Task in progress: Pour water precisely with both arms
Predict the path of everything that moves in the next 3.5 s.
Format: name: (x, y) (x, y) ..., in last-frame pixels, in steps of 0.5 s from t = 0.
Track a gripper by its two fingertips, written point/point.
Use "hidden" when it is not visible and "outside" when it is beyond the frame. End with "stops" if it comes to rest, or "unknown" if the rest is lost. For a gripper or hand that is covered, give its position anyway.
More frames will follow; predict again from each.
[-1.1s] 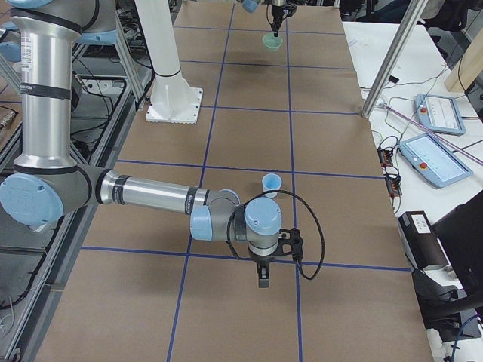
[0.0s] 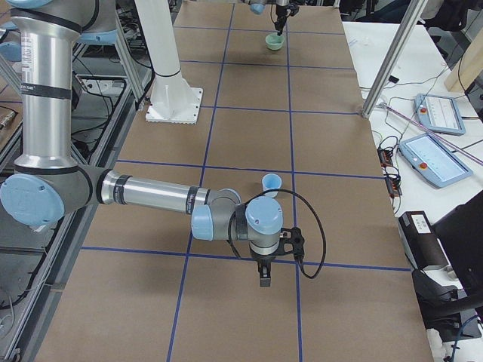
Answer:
robot's left gripper: (280, 36)/(279, 37) (288, 19)/(284, 25) outside/(287, 2) outside outside outside outside outside

